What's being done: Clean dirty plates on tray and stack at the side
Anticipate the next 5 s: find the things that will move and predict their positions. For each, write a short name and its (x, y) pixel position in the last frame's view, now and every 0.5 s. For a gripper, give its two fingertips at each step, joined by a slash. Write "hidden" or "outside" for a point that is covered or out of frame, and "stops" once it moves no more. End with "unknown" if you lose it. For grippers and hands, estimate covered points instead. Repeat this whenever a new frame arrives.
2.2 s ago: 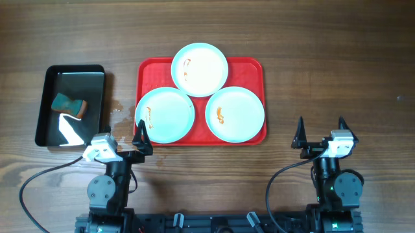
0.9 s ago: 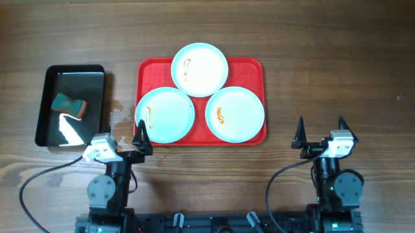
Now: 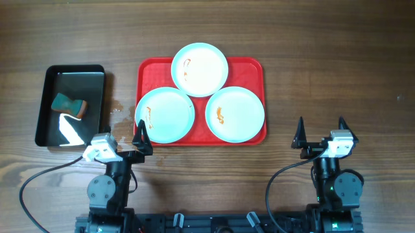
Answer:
robot's left gripper: (107, 127)/(138, 123) (106, 127)/(138, 122) (128, 117)/(157, 131) (110, 106)/(145, 102) (91, 92)/(124, 73) (56, 93)/(73, 64) (62, 105)/(75, 85) (65, 108)/(77, 91) (64, 112)/(74, 98) (64, 113)/(74, 97) (69, 109)/(73, 104)

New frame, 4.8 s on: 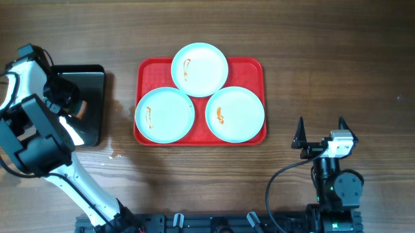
green and orange sponge: (70, 106) (73, 110) (62, 93) (71, 105) (80, 118) (80, 118) (82, 116) (82, 115) stops
robot's left gripper: (66, 113)/(75, 100) (72, 109)/(72, 109) (56, 89)/(56, 89) (64, 90)/(65, 90) (70, 119)/(83, 100) (81, 123)/(92, 106) (86, 115)/(88, 113) (84, 114)/(87, 110) (71, 115)/(86, 89) (69, 113)/(77, 96) (70, 119)/(80, 98)

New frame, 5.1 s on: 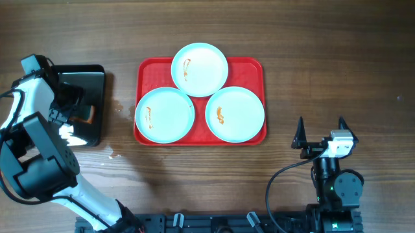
green and orange sponge: (80, 113) (80, 113) (81, 109) (76, 100) (72, 91) (71, 85) (82, 88) (89, 80) (77, 91) (71, 100) (72, 106)
robot's left gripper: (70, 119)/(80, 98) (74, 118)/(81, 103) (77, 111)/(77, 111) (65, 89)/(65, 89) (74, 94)/(74, 94) (59, 83)/(59, 83) (75, 75)/(75, 75) (90, 73)/(90, 73) (77, 83)/(77, 83) (64, 97)/(64, 97) (65, 102)/(65, 102)
robot's right gripper: (302, 118)/(339, 117) (302, 118)/(339, 117) (302, 118)/(339, 117) (302, 118)/(339, 117) (302, 118)/(339, 117) (302, 118)/(339, 117) (302, 118)/(339, 117) (287, 122)/(316, 117) (306, 122)/(299, 116) (294, 104)/(304, 96) (224, 99)/(253, 95)

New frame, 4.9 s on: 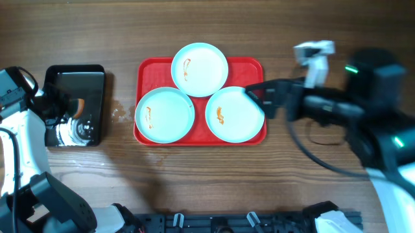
green and orange sponge: (72, 106) (75, 110) (75, 111) (75, 111) (75, 111) (76, 111) (77, 110) (80, 109) (95, 109) (127, 110) (150, 115)
robot's left gripper: (64, 101)/(64, 101) (67, 106)/(67, 106) (67, 107)/(67, 107) (67, 107)/(67, 107) (68, 107)/(68, 107) (68, 107)/(68, 107) (69, 107)/(69, 106) (71, 105)/(71, 105) (90, 100)/(90, 100) (126, 104)/(126, 104) (150, 107)/(150, 107)
robot's right gripper: (241, 92)/(265, 89) (199, 101)/(231, 95) (174, 100)/(198, 93) (178, 109)/(196, 104) (182, 105)/(197, 101) (181, 103)/(193, 100) (183, 100)/(189, 99) (183, 101)/(190, 99) (188, 102)/(190, 101) (190, 104)/(191, 104) (193, 110)/(193, 110)

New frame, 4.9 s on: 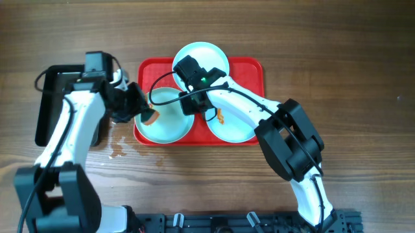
green and orange sponge: (147, 114) (163, 117) (168, 120) (156, 119) (160, 122) (171, 116) (160, 118) (156, 120) stops
robot's left gripper: (146, 106)/(146, 106) (164, 110)/(164, 110) (168, 112)/(168, 112) (153, 109)/(153, 109) (157, 118)/(157, 118) (172, 106)/(172, 106) (159, 111)/(159, 111) (147, 111)/(148, 111) (145, 113)/(172, 106) (151, 113)/(168, 109) (150, 115)/(163, 112)

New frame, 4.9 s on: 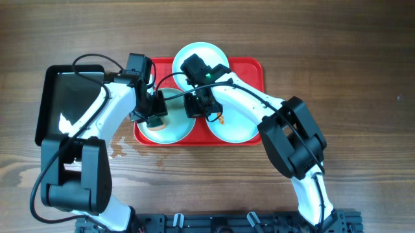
green and orange sponge: (155, 121) (155, 121) (157, 120) (159, 120) (161, 119) (151, 120) (164, 112) (166, 110) (152, 116) (149, 113) (166, 111)
robot's left gripper: (151, 115)/(165, 111) (149, 114)/(158, 112) (158, 114)/(158, 114) (168, 108)/(168, 108) (155, 114)/(155, 114) (139, 117)/(139, 117) (167, 98)/(167, 98) (170, 103)/(170, 103) (146, 112)/(146, 112) (135, 108)/(135, 108) (162, 103)/(162, 103)

